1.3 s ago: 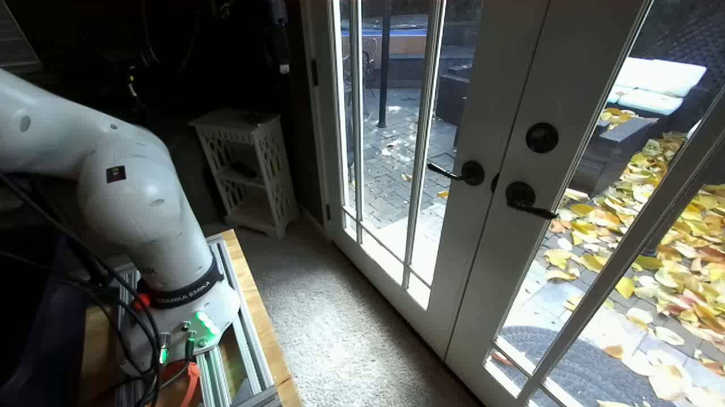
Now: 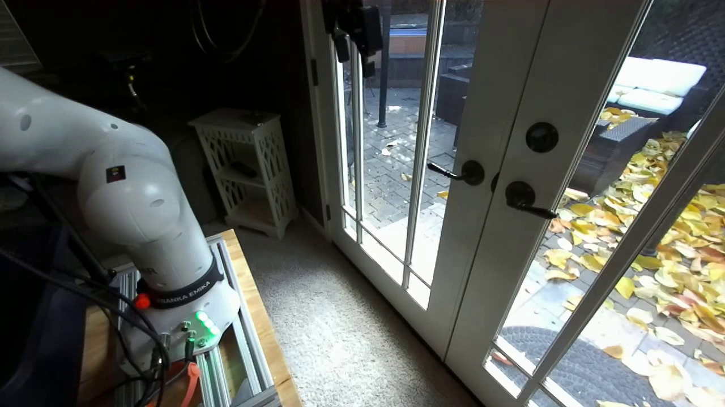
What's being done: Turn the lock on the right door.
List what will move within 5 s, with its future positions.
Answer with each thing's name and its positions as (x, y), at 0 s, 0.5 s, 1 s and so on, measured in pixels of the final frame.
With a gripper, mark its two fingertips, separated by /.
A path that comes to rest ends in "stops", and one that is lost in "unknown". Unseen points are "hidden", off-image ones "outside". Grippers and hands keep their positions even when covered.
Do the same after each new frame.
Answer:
robot gripper: (343, 61)/(369, 76) (385, 66)/(419, 85) (406, 70)/(444, 92) (435, 85)/(475, 112) (474, 105)/(515, 136) (502, 117)/(543, 149) (507, 118)/(547, 149) (511, 121)/(548, 148) (518, 129)/(547, 149) (525, 135)/(545, 148) (532, 139)/(540, 145)

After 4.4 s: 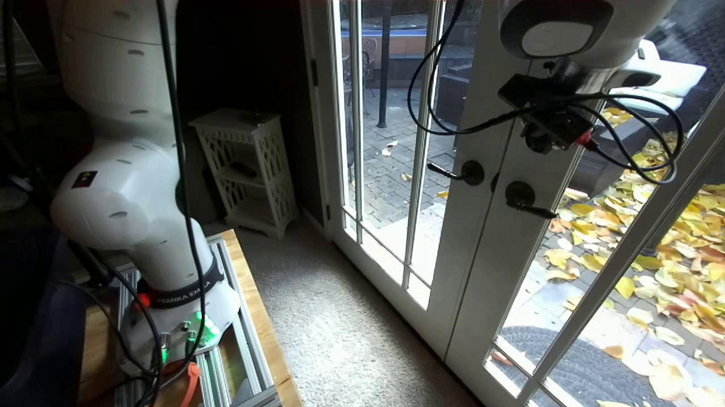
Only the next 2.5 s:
robot gripper: (523, 135)/(546, 149) (531, 138)/(541, 145) (532, 140)/(540, 145) stops

